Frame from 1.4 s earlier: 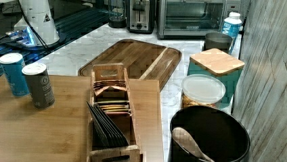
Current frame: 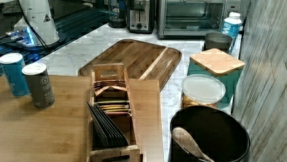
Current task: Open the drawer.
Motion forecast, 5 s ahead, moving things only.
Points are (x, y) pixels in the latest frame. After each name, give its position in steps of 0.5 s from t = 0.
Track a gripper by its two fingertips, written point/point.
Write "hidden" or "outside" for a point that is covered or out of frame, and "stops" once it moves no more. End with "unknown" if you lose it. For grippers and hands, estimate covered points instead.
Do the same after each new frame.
wooden drawer: hidden hidden hidden hidden hidden hidden hidden hidden hidden (86, 109) (88, 98)
black robot gripper: outside outside (93, 48)/(100, 41) (88, 57)/(96, 48) (86, 67)/(96, 57) (89, 77)/(102, 67) (90, 81)/(103, 73) (91, 82)/(102, 74) (92, 80)/(99, 74) (93, 77)/(98, 71) (97, 67)/(104, 61)

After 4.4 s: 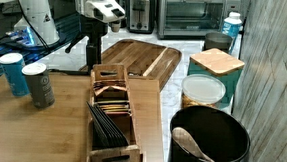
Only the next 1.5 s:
wooden drawer: (86, 111) (88, 100) (90, 90) (91, 81)
black robot gripper: (92, 79)/(97, 73) (96, 69)/(103, 63) (99, 58)/(109, 53) (102, 50)/(114, 45)

